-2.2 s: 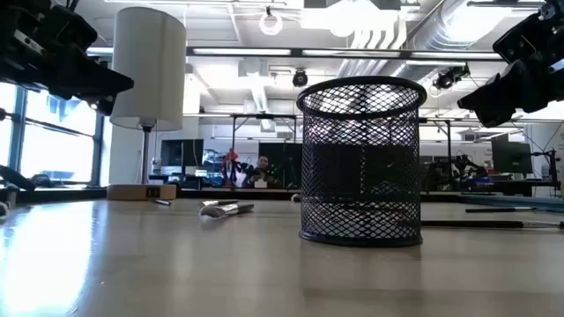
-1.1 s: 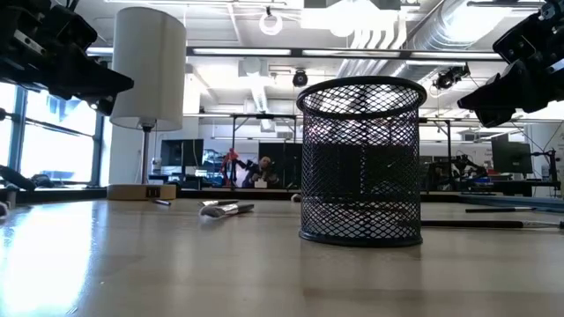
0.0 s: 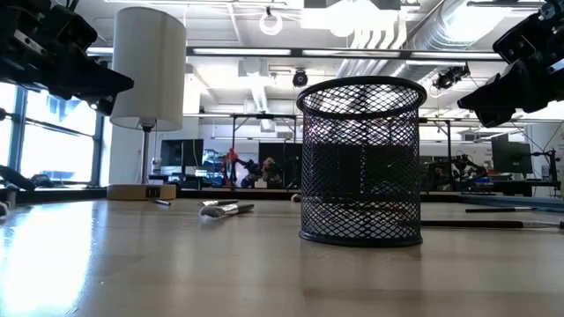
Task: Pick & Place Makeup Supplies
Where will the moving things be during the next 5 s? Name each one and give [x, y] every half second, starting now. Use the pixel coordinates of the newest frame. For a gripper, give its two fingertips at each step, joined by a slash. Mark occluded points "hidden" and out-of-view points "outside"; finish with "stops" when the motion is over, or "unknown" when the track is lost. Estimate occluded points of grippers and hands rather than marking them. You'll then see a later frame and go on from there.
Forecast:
large makeup brush: [227, 210] [227, 210] [227, 210] [227, 210] [227, 210] [227, 210] [227, 210] [227, 210] [227, 210] [231, 200] [230, 192]
robot's left gripper: [131, 87]/[131, 87] [139, 84]/[139, 84] [165, 72]/[165, 72] [195, 88]/[195, 88] [197, 112]/[197, 112] [194, 120]/[194, 120] [184, 156]/[184, 156] [197, 186]/[202, 185] [206, 195]/[219, 192] [206, 226]/[219, 225] [188, 229]/[189, 229]

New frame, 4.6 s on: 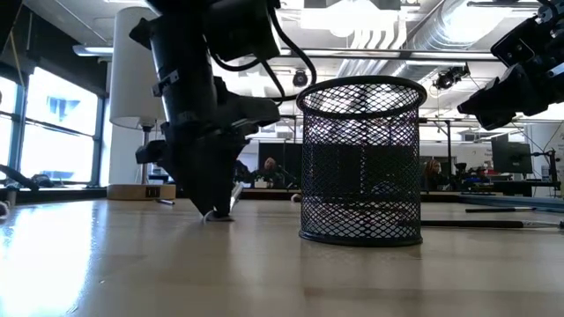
large makeup brush: [232, 198] [229, 190] [229, 189] [222, 187] [233, 173] [266, 137] [273, 114] [273, 96] [273, 78] [308, 110] [364, 69]
robot's left gripper: [202, 227]/[214, 227] [187, 228]/[188, 229] [192, 200]/[192, 200] [171, 191]/[171, 191] [195, 167]/[195, 167] [247, 135]/[247, 135] [243, 90]/[243, 90] [238, 77]/[238, 77] [243, 72]/[243, 71] [262, 91]/[268, 79] [216, 92]/[218, 83]
robot's right gripper: [461, 109]/[461, 109] [461, 109]/[461, 109] [461, 109]/[461, 109] [461, 109]/[461, 109] [445, 89]/[445, 89] [369, 87]/[369, 87] [290, 74]/[288, 65] [285, 85]/[282, 76] [289, 92]/[288, 89] [325, 123]/[324, 121] [380, 94]/[381, 97]

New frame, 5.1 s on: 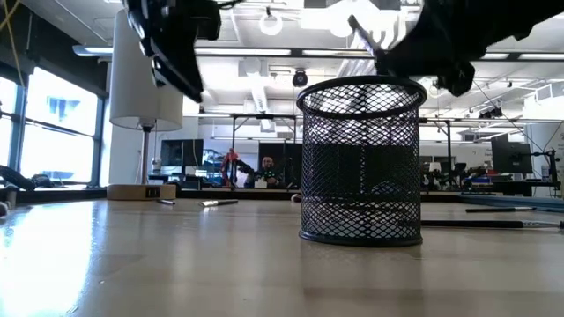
large makeup brush: [376, 56] [352, 35] [349, 158] [347, 153] stops
slim black makeup brush: [345, 203] [345, 203] [345, 203] [345, 203] [345, 203] [345, 203] [345, 203] [345, 203] [345, 203] [345, 199] [344, 172]
robot's left gripper: [206, 101]/[208, 91] [192, 90]/[192, 76] [184, 78]/[181, 63] [178, 79]/[170, 65] [178, 73]/[178, 72] [173, 73]/[173, 73] [168, 61]/[168, 61] [168, 61]/[168, 61] [165, 67]/[165, 67] stops
robot's right gripper: [376, 65]/[377, 69] [328, 20]/[329, 27] [318, 47]/[327, 71] [321, 18]/[324, 27] [328, 119]/[329, 119] [314, 139]/[314, 139] [325, 188]/[330, 187] [322, 206]/[327, 204] [325, 213]/[330, 211] [329, 214]/[330, 214] [329, 185]/[329, 185]

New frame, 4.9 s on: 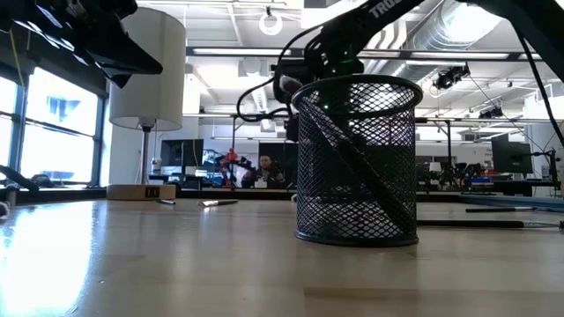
slim black makeup brush: [342, 183] [351, 127] [359, 49] [350, 38] [347, 121] [351, 166] stops
thin black and silver brush: [166, 203] [166, 203] [166, 203] [166, 203] [166, 203] [166, 203] [166, 203] [166, 203] [166, 203] [161, 203] [149, 204]
robot's left gripper: [162, 69]/[162, 69] [162, 69]/[162, 69] [159, 66]/[159, 66] [155, 69]/[155, 69] [156, 69]/[156, 69] [160, 75]/[158, 71] [167, 89]/[169, 75] [166, 137]/[181, 132] [148, 190]/[167, 190] [148, 209]/[157, 210] [126, 214]/[126, 215]
robot's right gripper: [329, 189]/[329, 189] [327, 141]/[327, 141] [349, 19]/[349, 19] outside outside outside/[322, 10] [345, 28]/[350, 38] [382, 107]/[385, 113] [392, 104]/[393, 110] stops

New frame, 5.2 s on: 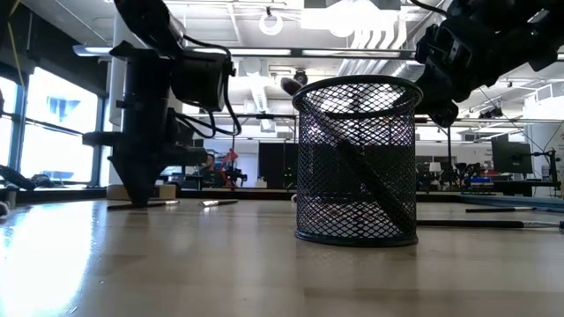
thin black and silver brush: [143, 205] [136, 205] [133, 205] [135, 205] [135, 204] [137, 196] [176, 157] [270, 70] [348, 4] [362, 41] [382, 163]
robot's left gripper: [128, 210]/[129, 211] [123, 203]/[134, 207] [148, 199]/[159, 203] [161, 199]/[172, 202] [162, 201]/[168, 202] [165, 207]/[165, 207] [195, 163]/[195, 163] outside outside outside [370, 41]/[374, 27]

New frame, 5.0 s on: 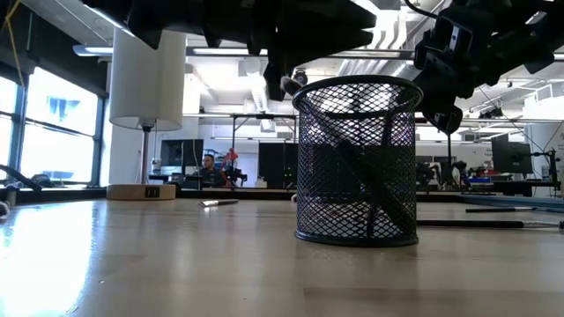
thin black and silver brush: [501, 210] [501, 210] [501, 210] [501, 210] [501, 210] [501, 210] [491, 209] [479, 209] [471, 209] stops
robot's left gripper: [370, 41]/[374, 27] [315, 34]/[318, 20] [201, 101]/[201, 100] [180, 119]/[180, 119] [158, 65]/[158, 65] [135, 55]/[135, 55] [122, 62]/[122, 62] [126, 62]/[126, 62] [127, 62]/[127, 62] stops
robot's right gripper: [394, 101]/[394, 108] [391, 104]/[391, 111] [387, 110]/[389, 115] [388, 113]/[389, 117] [391, 132]/[391, 132] [455, 182]/[468, 182] [482, 215]/[507, 216] [478, 218]/[488, 218] [484, 222]/[484, 222] [486, 222]/[486, 220] [401, 180]/[407, 182]

